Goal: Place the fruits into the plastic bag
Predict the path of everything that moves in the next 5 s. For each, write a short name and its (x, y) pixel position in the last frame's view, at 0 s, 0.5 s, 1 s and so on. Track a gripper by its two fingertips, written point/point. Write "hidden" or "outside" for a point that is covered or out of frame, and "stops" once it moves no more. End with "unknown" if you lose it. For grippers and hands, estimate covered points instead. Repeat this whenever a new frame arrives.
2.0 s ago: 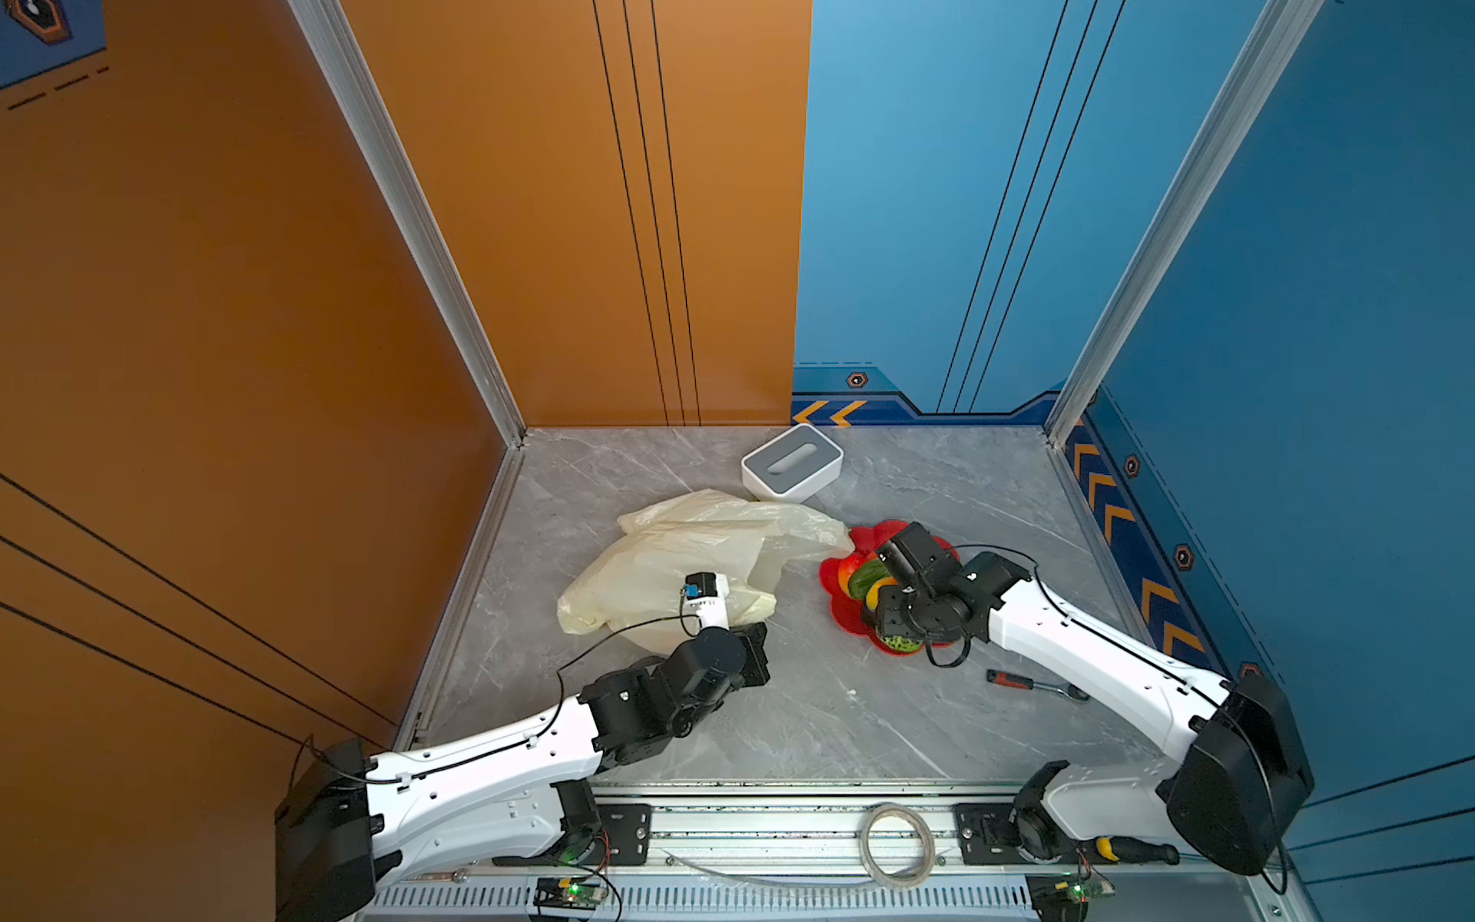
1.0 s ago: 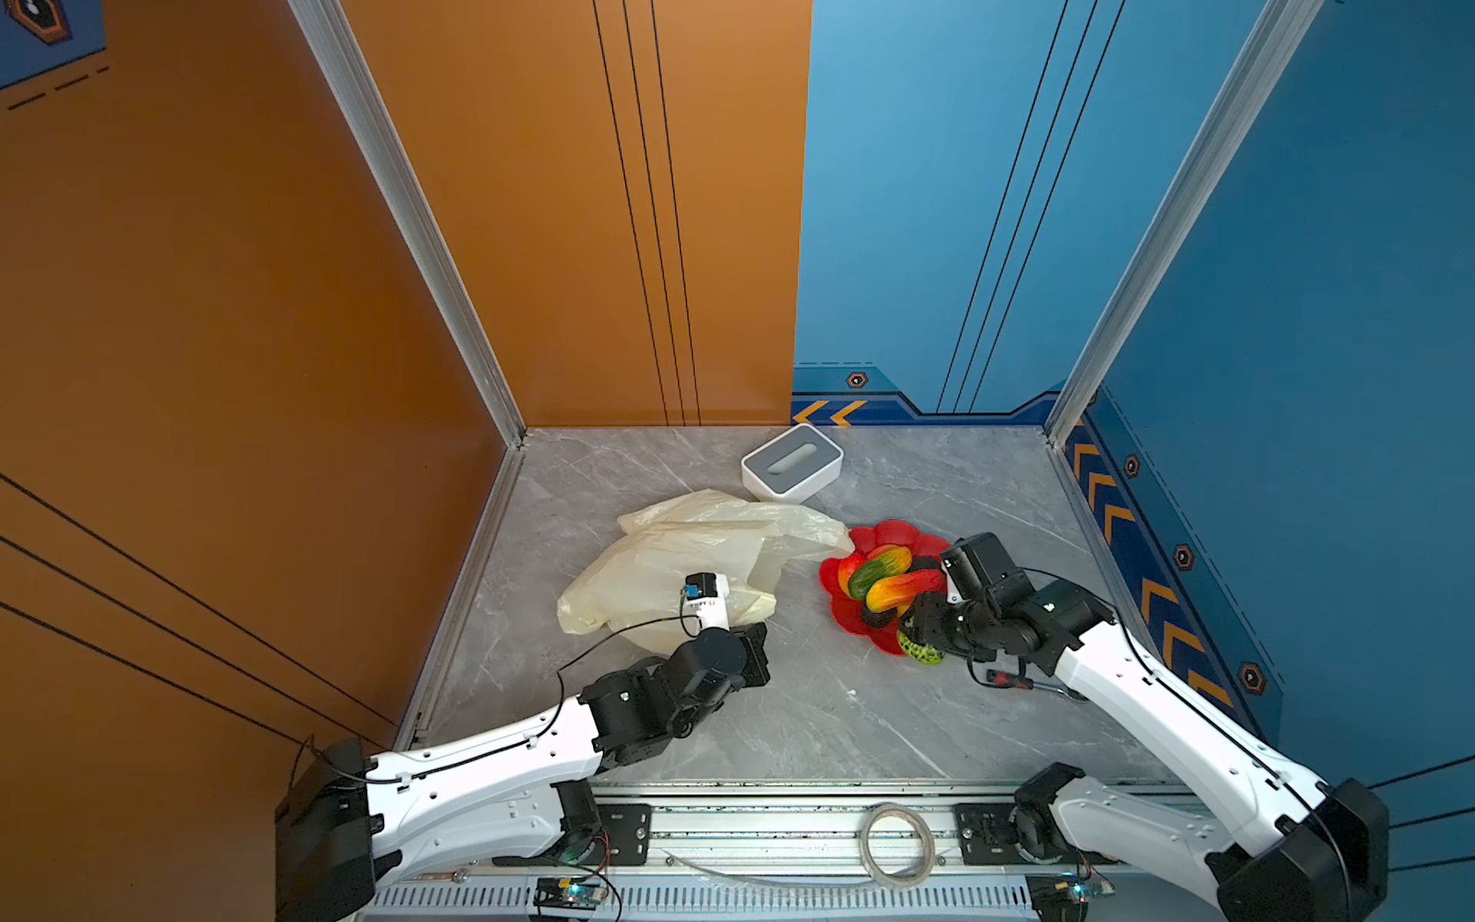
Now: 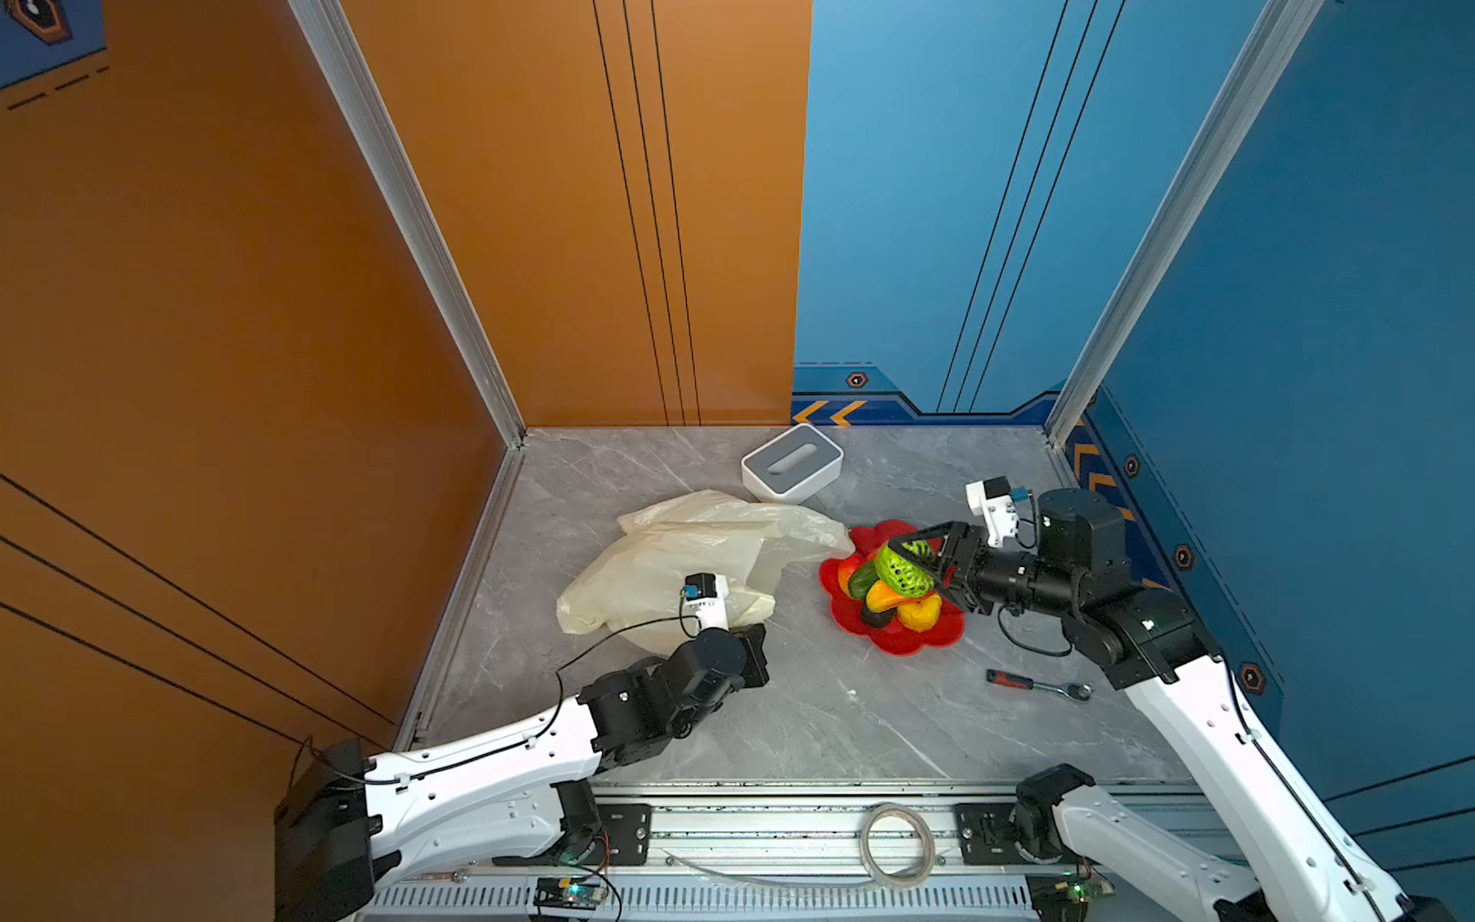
pale yellow plastic bag: (687, 567) (685, 569) (681, 569) (678, 567) (678, 567) (680, 567) (680, 565) (677, 566) (670, 570) (662, 576) (657, 581)
green spotted round fruit: (908, 567) (839, 535) (797, 559) (776, 582) (762, 581) (758, 560) (758, 537) hidden hidden hidden hidden
robot's right gripper: (894, 545)/(909, 565) (832, 512)/(840, 534) (786, 538)/(799, 559) (762, 565)/(778, 584) (743, 566)/(761, 584) (735, 547)/(753, 566) (733, 510)/(746, 530) (705, 577)/(720, 595) (687, 568)/(701, 587) (672, 573)/(686, 591) (674, 582)/(690, 600)

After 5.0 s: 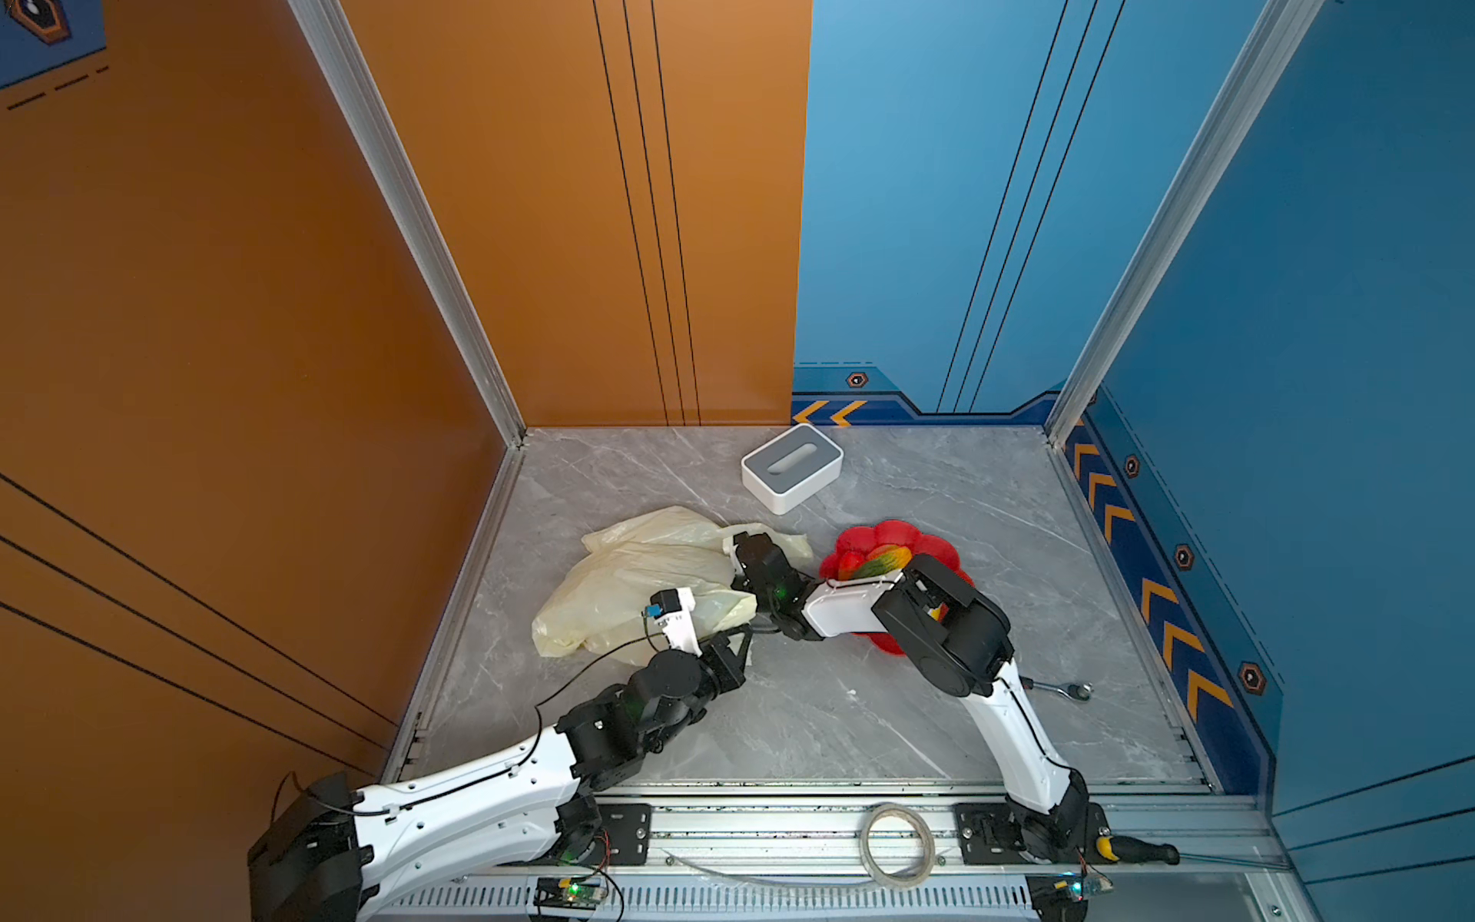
robot's left gripper: (749, 628)/(750, 628) (747, 627)/(748, 626) (744, 625)/(744, 625) (728, 627)/(729, 626) (725, 627)/(726, 627) (721, 627)/(721, 627) stops
robot's right gripper: (674, 582)/(690, 600) (669, 574)/(690, 600) (668, 573)/(690, 599) (672, 579)/(698, 604) (678, 591)/(709, 612) (682, 586)/(719, 603) (714, 604)/(759, 610) (778, 625)/(827, 618) (854, 596)/(916, 591) (908, 570)/(955, 609) (931, 572)/(973, 628)

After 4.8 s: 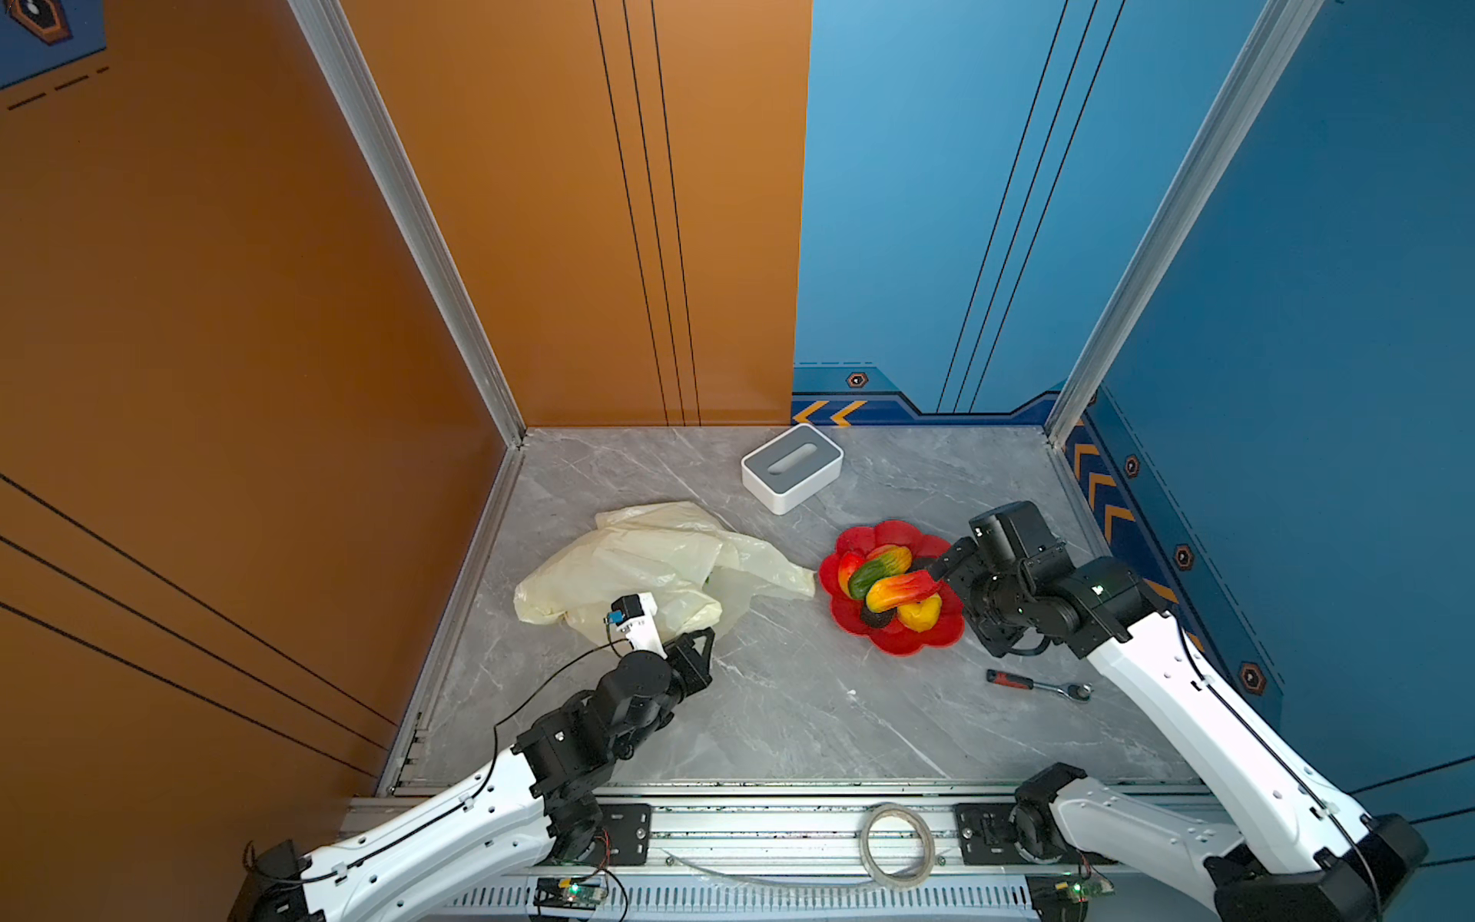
red-orange elongated mango: (903, 590) (903, 590) (903, 590) (903, 590) (903, 590) (903, 590) (903, 591) (904, 585) (907, 567) (901, 532) (875, 505)
robot's right gripper: (932, 569)/(971, 621) (932, 577)/(972, 633) (910, 564)/(946, 614) (894, 563)/(927, 607) (892, 566)/(923, 607) (894, 569)/(920, 603) (898, 582)/(918, 610) (899, 581)/(914, 601) (900, 567)/(915, 586) (896, 522)/(910, 538) (863, 492)/(878, 498)

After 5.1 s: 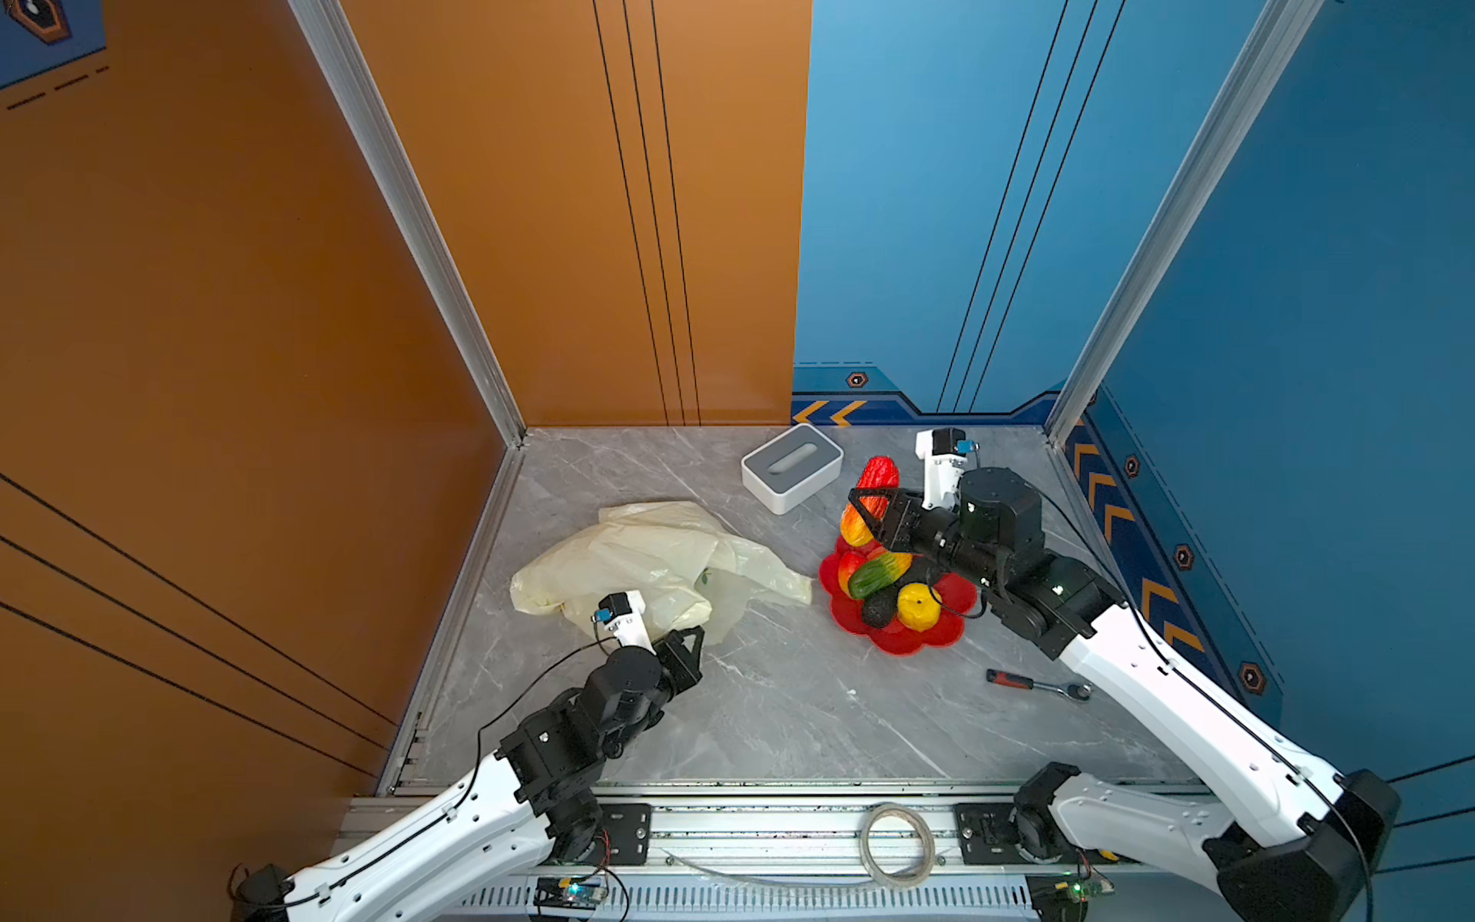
red-orange elongated mango: (869, 500) (830, 551) (786, 595) (747, 602) (735, 592) (726, 588) (710, 579) hidden hidden hidden hidden
robot's left gripper: (701, 630)/(701, 630) (701, 629)/(702, 629) (702, 616)/(703, 615) (705, 610)/(706, 609) (706, 609)/(707, 609) (710, 601)/(711, 601) (714, 600)/(715, 599) (718, 595)/(718, 595) (718, 607)/(718, 606) stops
robot's right gripper: (855, 495)/(871, 497) (807, 553)/(822, 533) (775, 599)/(785, 575) (738, 610)/(747, 589) (725, 599)/(735, 581) (712, 594)/(722, 580) (682, 581)/(693, 570) (667, 584)/(680, 587) (637, 588)/(648, 594) (632, 597)/(643, 604) (629, 602)/(648, 613)

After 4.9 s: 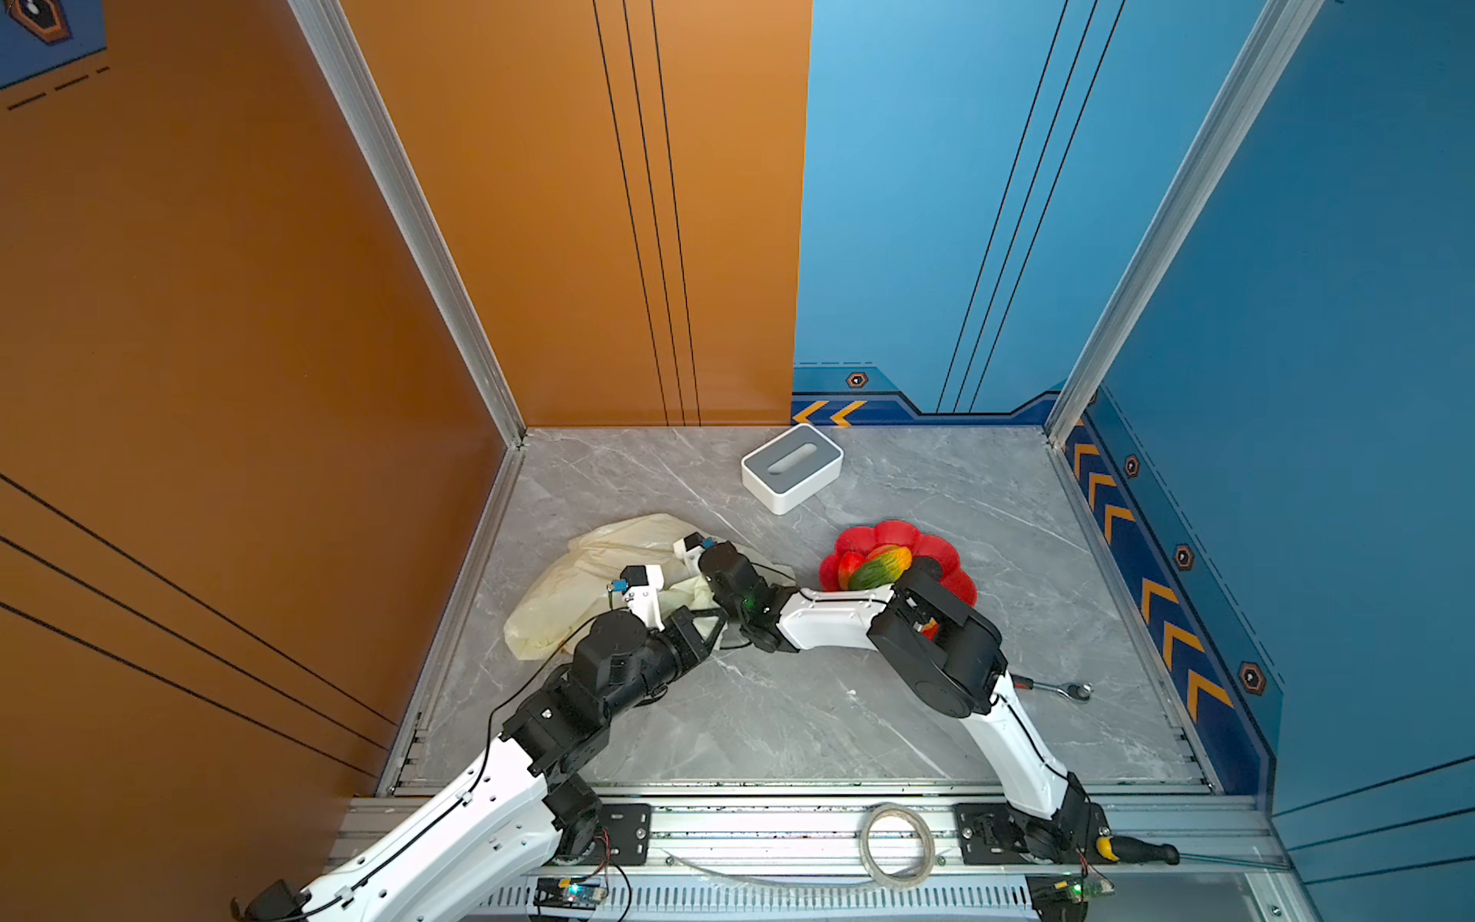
robot's right gripper: (629, 602)/(648, 612) (627, 604)/(648, 615) (625, 606)/(646, 615) (636, 602)/(657, 610) (681, 599)/(703, 605) (728, 596)/(754, 595) (796, 591)/(828, 586) (888, 538)/(948, 532) (915, 509)/(968, 529) (902, 521)/(953, 557) (889, 522)/(933, 569)

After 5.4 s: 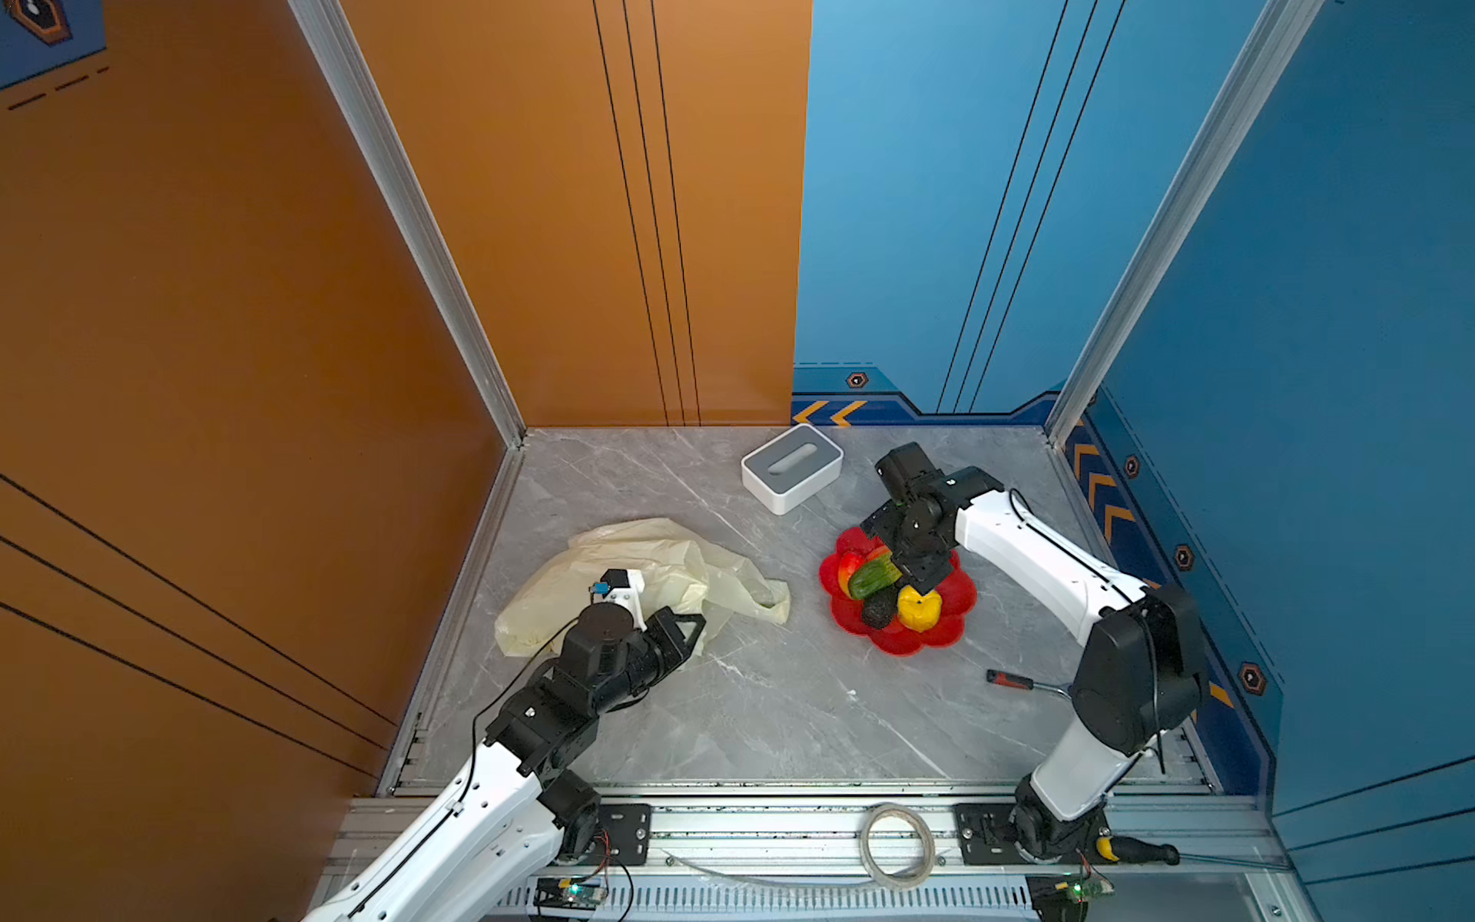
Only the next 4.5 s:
green-yellow papaya: (880, 572) (880, 572) (880, 572) (879, 558) (876, 512) (846, 495) (789, 550) (752, 612) (728, 644) (713, 628)
robot's right gripper: (875, 539)/(913, 582) (868, 557)/(897, 589) (871, 569)/(889, 587) (872, 564)/(888, 580) (876, 508)/(894, 523) (821, 491)/(840, 491) (774, 568)/(790, 555) (743, 628)/(756, 615) (726, 656)/(739, 649) (701, 635)/(714, 637)

